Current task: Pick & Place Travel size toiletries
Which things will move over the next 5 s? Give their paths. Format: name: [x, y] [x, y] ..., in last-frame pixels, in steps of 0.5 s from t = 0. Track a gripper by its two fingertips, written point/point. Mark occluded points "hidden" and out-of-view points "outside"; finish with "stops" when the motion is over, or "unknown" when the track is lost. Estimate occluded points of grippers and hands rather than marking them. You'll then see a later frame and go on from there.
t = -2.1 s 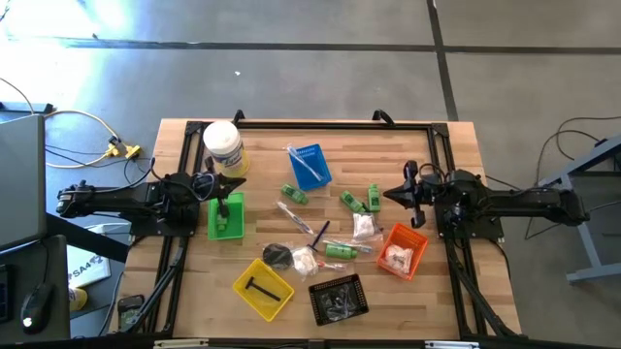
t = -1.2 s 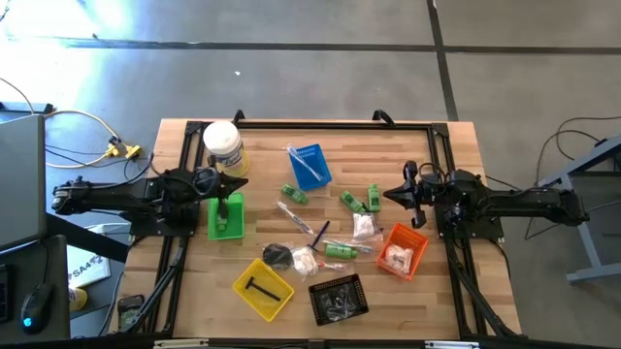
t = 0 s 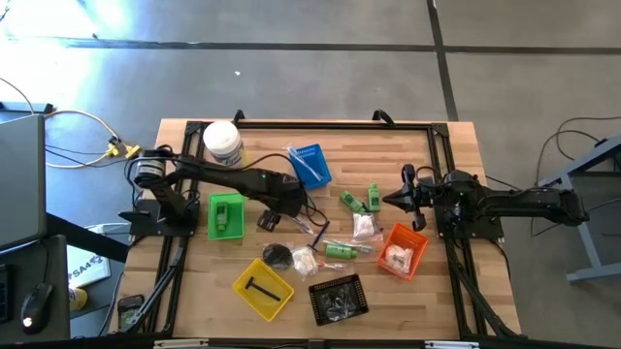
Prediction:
plastic-wrapped toothbrush: [295, 217] [296, 218] [297, 218] [298, 219] [299, 219] [291, 215] [276, 200] [272, 168] [292, 137] [309, 139] [311, 153]
robot's left gripper: [289, 200]/[281, 215] [291, 205]/[283, 219] [288, 205]/[280, 219] [283, 211]/[282, 213] [284, 207]/[282, 211] [285, 211]/[283, 215] [272, 196]/[271, 201] [272, 182]/[271, 186] [275, 122]/[276, 127] [293, 125]/[291, 128] [298, 136]/[295, 138]

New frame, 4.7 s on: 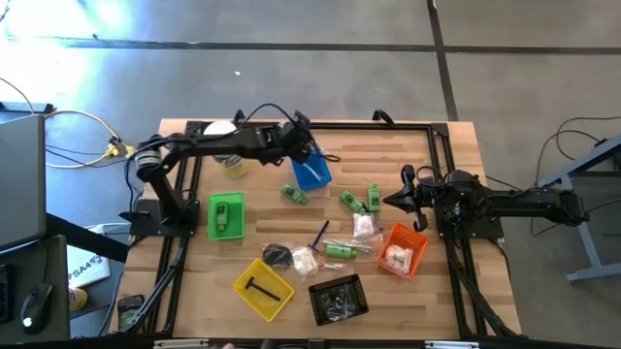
plastic-wrapped toothbrush: [311, 147] [310, 156] [309, 162] stops
robot's left gripper: [295, 129]/[293, 132] [301, 141]/[299, 144] [304, 145]/[301, 147] [306, 144]/[297, 150] [299, 126]/[286, 137] [263, 151]/[264, 158] [256, 175]/[256, 175] [252, 182]/[252, 182] stops
robot's right gripper: [383, 200]/[383, 200] [383, 201]/[383, 201] [383, 201]/[383, 201] [383, 201]/[383, 201] [383, 201]/[383, 201] [382, 201]/[382, 201] [382, 200]/[382, 200] [380, 194]/[380, 194] [374, 176]/[374, 176] [357, 179]/[358, 177] [345, 202]/[352, 190]

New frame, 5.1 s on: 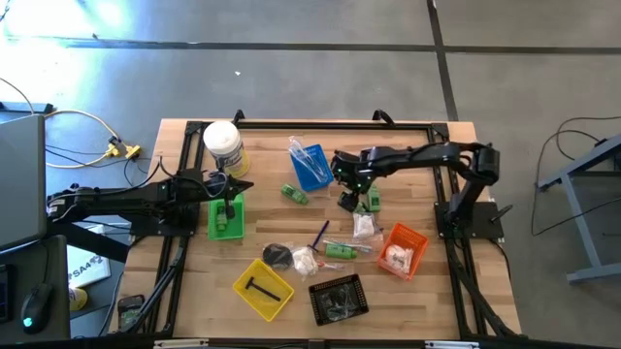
small green bottle: [353, 203] [354, 202] [344, 197] [342, 187] [375, 177] [382, 177] [347, 181] [303, 186] [259, 191] [253, 187] [249, 184]
robot's left gripper: [254, 184]/[254, 184] [254, 184]/[254, 184] [254, 184]/[254, 184] [253, 185]/[253, 185] [253, 184]/[253, 184] [254, 184]/[254, 184] [254, 183]/[254, 183] [246, 176]/[246, 176] [236, 174]/[236, 174] [237, 181]/[237, 181] [238, 177]/[238, 191]
robot's right gripper: [345, 203]/[351, 191] [345, 206]/[351, 195] [336, 205]/[338, 198] [330, 184]/[330, 175] [376, 173]/[376, 162] [382, 181]/[382, 171] [347, 184]/[348, 174] [294, 187]/[294, 176] [257, 193]/[255, 182] [252, 195]/[249, 184] [251, 194]/[247, 184]

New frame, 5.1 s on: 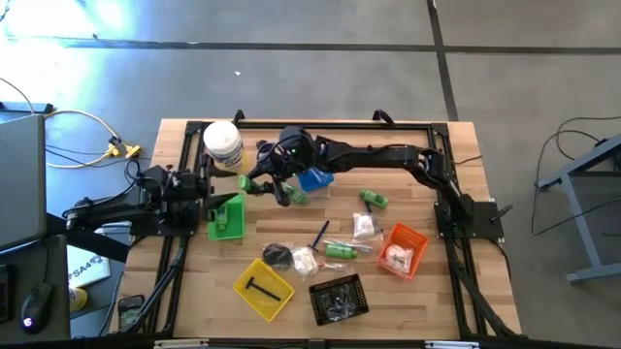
small green bottle: [247, 184] [244, 189] [245, 187] [246, 187] [248, 188] [248, 188] [248, 186] [248, 186] [246, 187] [230, 172] [231, 188]
robot's left gripper: [237, 174]/[238, 193] [243, 170]/[243, 196] [249, 171]/[248, 197] [248, 175]/[248, 187] [248, 177]/[248, 188] [248, 178]/[247, 189] [246, 178]/[246, 189] [248, 177]/[248, 188] [247, 177]/[247, 188] [231, 159]/[235, 165] [234, 185]/[241, 189]
robot's right gripper: [249, 191]/[245, 181] [244, 197]/[241, 186] [245, 196]/[242, 184] [244, 192]/[241, 181] [246, 197]/[242, 180] [256, 194]/[250, 175] [291, 175]/[286, 154] [388, 161]/[388, 158] [385, 189]/[385, 188] [380, 195]/[380, 195] [380, 200]/[380, 200]

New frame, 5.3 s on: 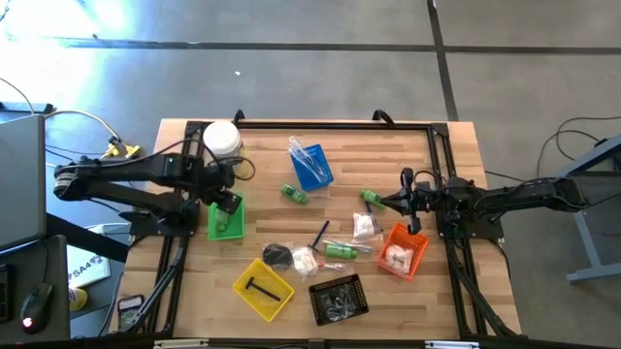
small green bottle: [232, 198] [234, 206] [236, 214] stops
robot's left gripper: [223, 199]/[231, 203] [223, 205]/[231, 209] [224, 207]/[231, 211] [222, 206]/[235, 214] [239, 189]/[240, 192] [251, 208]/[251, 208] [239, 176]/[239, 176] [241, 184]/[241, 184] stops
robot's right gripper: [380, 201]/[380, 201] [379, 201]/[379, 201] [379, 201]/[379, 201] [380, 201]/[380, 201] [379, 201]/[379, 201] [379, 198]/[379, 198] [380, 198]/[380, 198] [375, 204]/[375, 204] [354, 200]/[354, 200] [324, 230]/[322, 225] [317, 247]/[311, 236]

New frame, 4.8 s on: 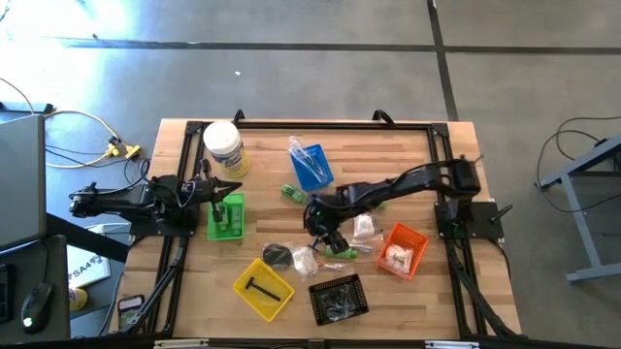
dark blue razor: [319, 236] [319, 236] hidden hidden [303, 227] [303, 227] [303, 227] [301, 225] [295, 224] [275, 240] [269, 258]
robot's right gripper: [317, 243]/[312, 232] [316, 246]/[310, 237] [317, 247]/[313, 240] [311, 234]/[310, 232] [297, 211]/[297, 211] [303, 223]/[303, 218] [304, 233]/[304, 221] [304, 231]/[304, 225] [299, 221]/[299, 219] [274, 245]/[274, 244] [268, 276]/[268, 274]

